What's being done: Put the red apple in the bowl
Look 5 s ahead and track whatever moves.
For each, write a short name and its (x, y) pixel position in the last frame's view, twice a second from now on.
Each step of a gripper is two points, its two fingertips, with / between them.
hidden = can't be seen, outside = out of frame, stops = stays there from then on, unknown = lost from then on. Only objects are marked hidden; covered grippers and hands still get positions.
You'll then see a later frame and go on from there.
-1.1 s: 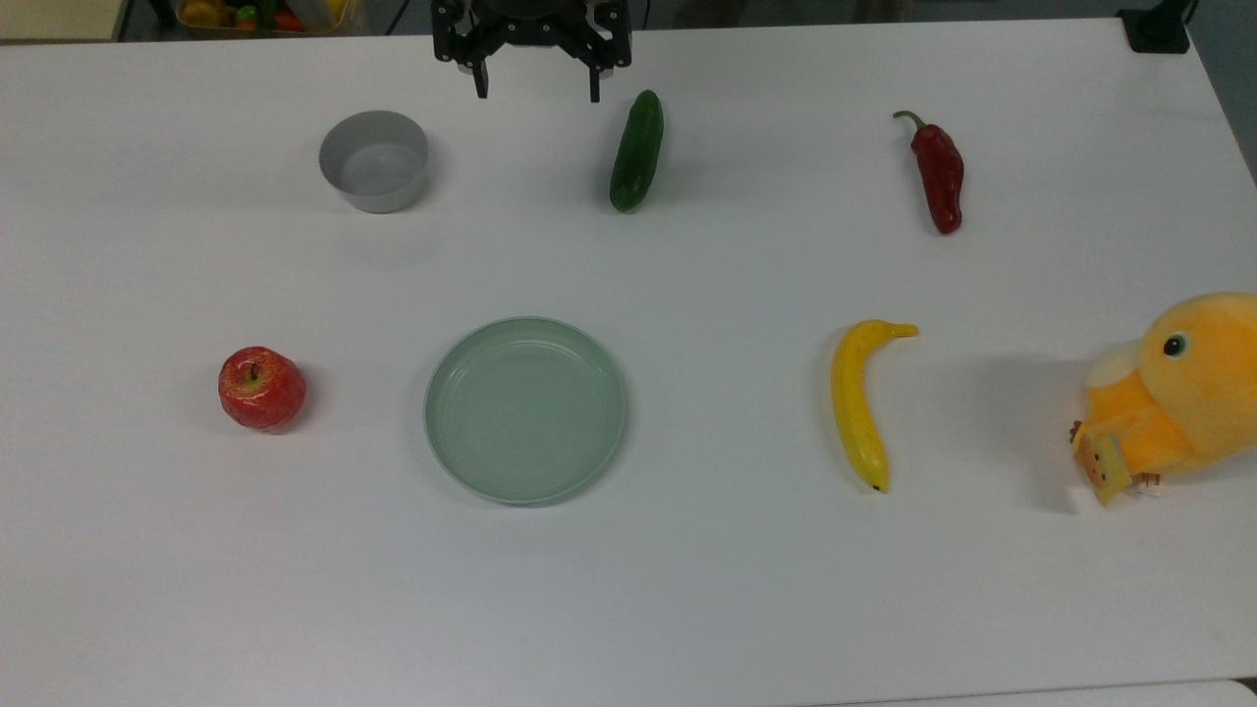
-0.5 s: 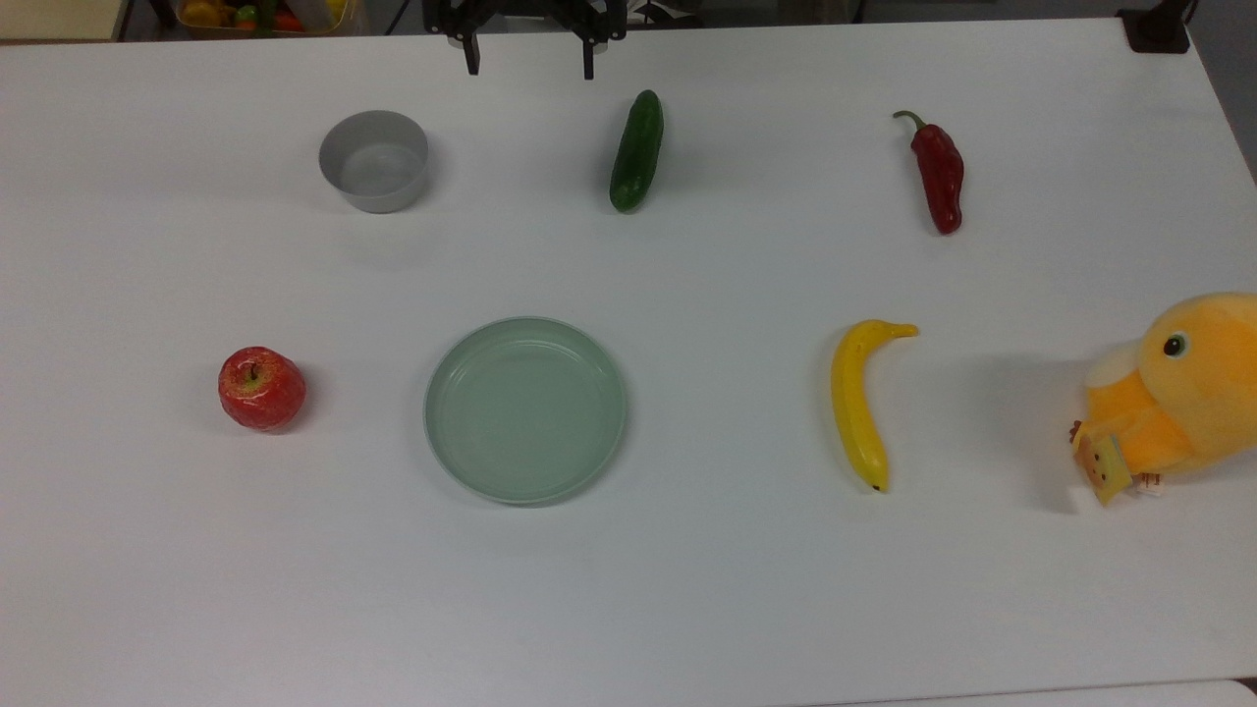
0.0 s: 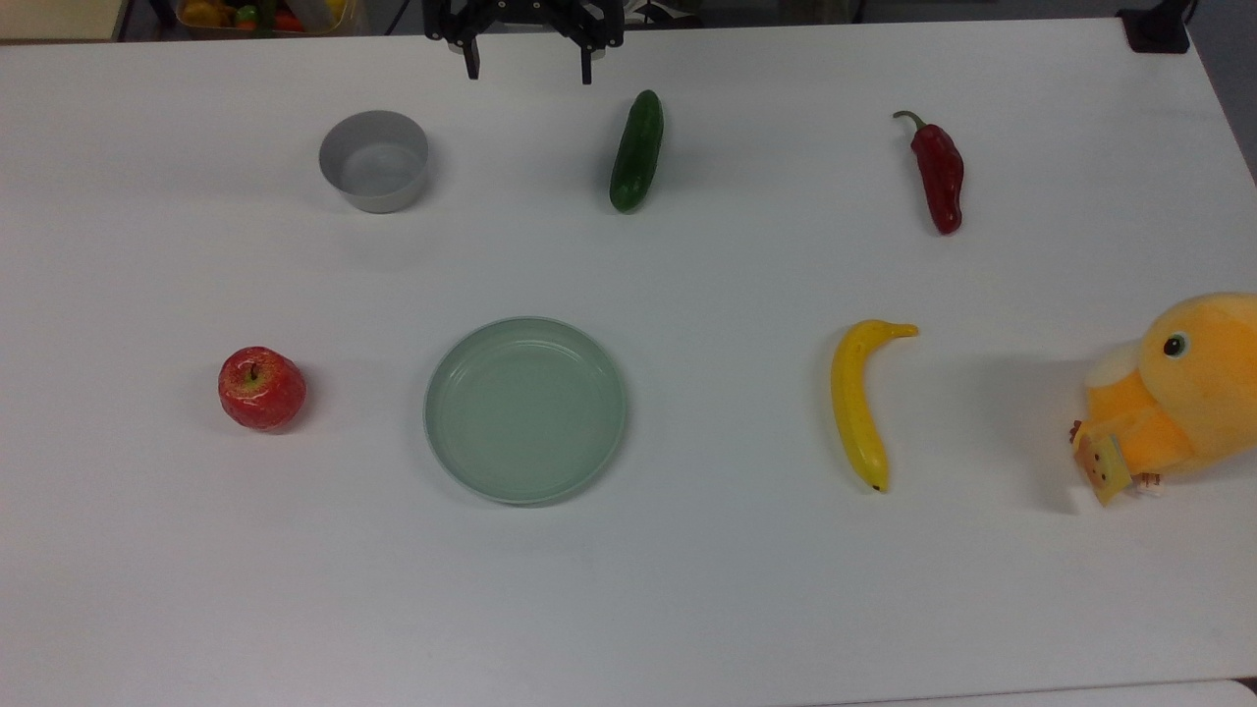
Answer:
red apple: (261, 389) (261, 389) (261, 389) (261, 389) (261, 389) (261, 389) (249, 390) (214, 375) (243, 291) (316, 168) (358, 142)
gripper: (478, 71)/(581, 75) (456, 99)/(559, 106) (318, 185)/(416, 207) (239, 259)/(332, 288) (210, 330)/(299, 361) (206, 352)/(295, 382) (207, 371)/(276, 393) (181, 363)/(248, 387) (179, 300)/(252, 325) (272, 148)/(346, 157) (326, 134)/(393, 133)

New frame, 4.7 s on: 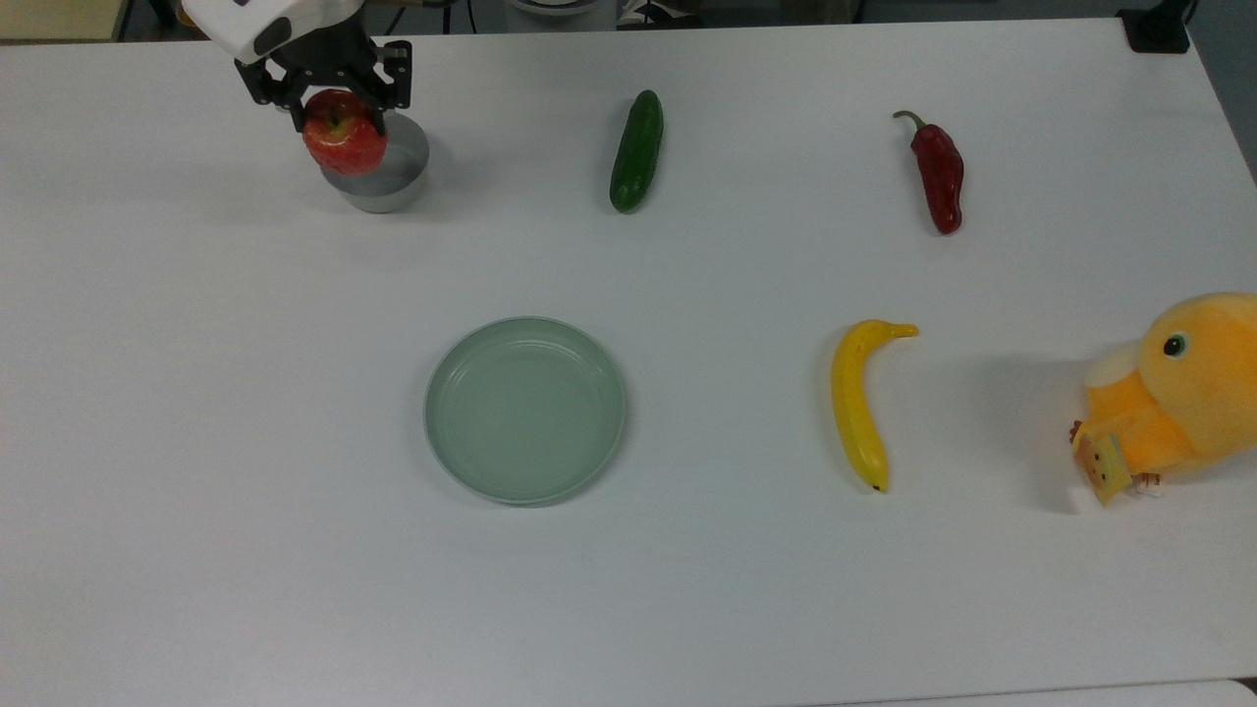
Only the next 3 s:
red apple: (344, 132) (368, 149) (377, 153) stops
gripper: (306, 125)/(377, 127) (331, 143)/(396, 140) (320, 148)/(406, 140) (312, 132)/(406, 136) (426, 105)/(525, 116) (500, 130)/(595, 139) (495, 130)/(589, 140)

